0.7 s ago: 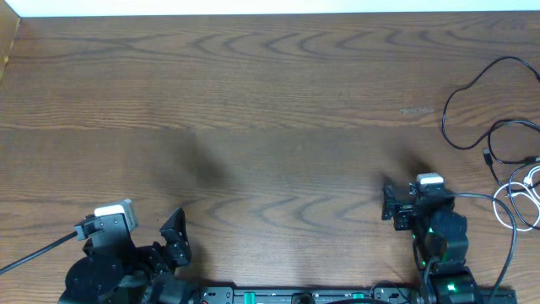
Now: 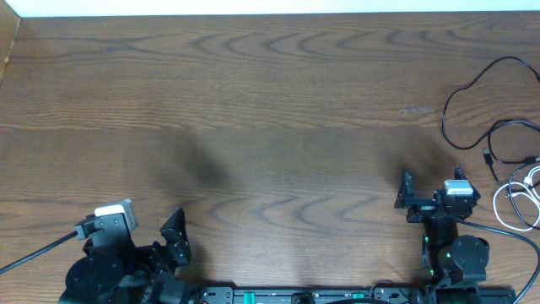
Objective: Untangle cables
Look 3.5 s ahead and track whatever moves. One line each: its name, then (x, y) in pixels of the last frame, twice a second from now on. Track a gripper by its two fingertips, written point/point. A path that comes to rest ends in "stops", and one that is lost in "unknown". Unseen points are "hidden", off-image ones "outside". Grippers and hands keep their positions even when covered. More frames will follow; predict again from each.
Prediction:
robot's left gripper: (131, 219)/(181, 212) (131, 219)/(181, 212) (131, 219)/(181, 212) (131, 219)/(181, 212) (120, 212)/(168, 194) (134, 188)/(174, 173) (142, 177)/(184, 167) (150, 176)/(193, 170)
robot's right gripper: (406, 169)/(454, 169) (417, 168)/(466, 171) stops

